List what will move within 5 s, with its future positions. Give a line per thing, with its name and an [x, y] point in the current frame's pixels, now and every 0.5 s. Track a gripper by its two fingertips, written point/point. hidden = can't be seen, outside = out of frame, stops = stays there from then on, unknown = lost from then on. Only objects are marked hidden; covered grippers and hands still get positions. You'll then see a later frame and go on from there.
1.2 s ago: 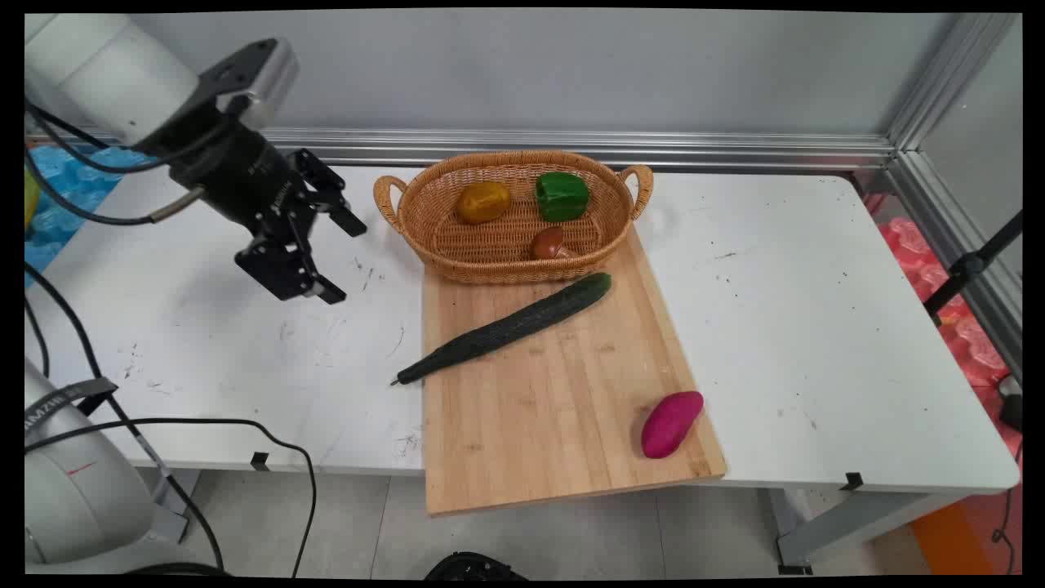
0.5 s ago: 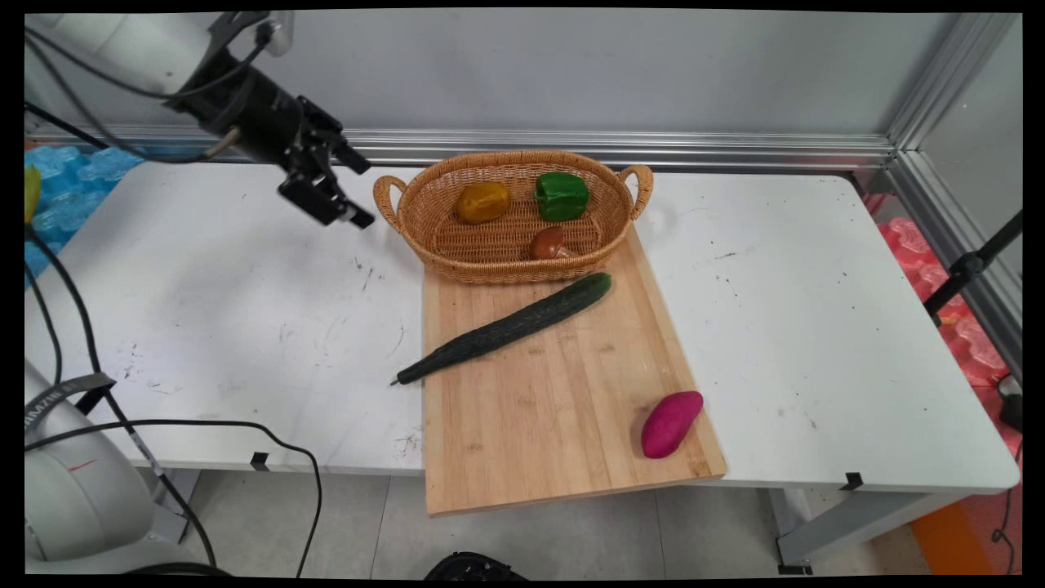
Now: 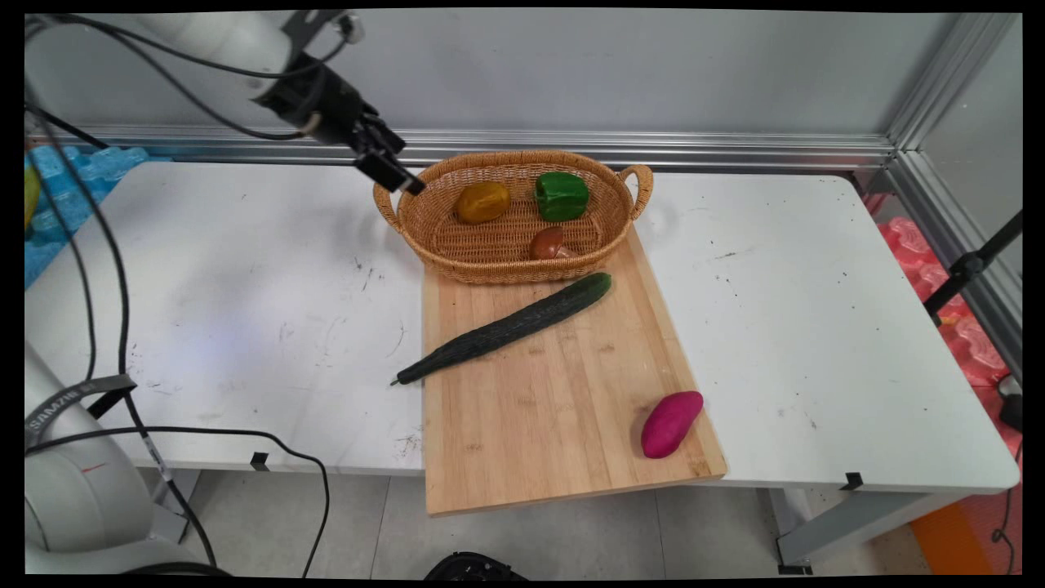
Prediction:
yellow potato: [483, 203] [483, 203] [483, 203] [483, 202] [480, 199] [477, 174] [489, 174] [522, 201] [566, 250] [597, 301] [599, 330]
black robot gripper: [418, 188]/[402, 147] [466, 192]/[445, 156] [490, 201]/[467, 167] [501, 212]/[479, 180] [496, 207]/[482, 186] [494, 185]/[480, 161] [505, 187]/[494, 157] [534, 219]/[527, 181] [573, 271]/[570, 229] [599, 322]/[603, 280] [600, 351]/[610, 311]

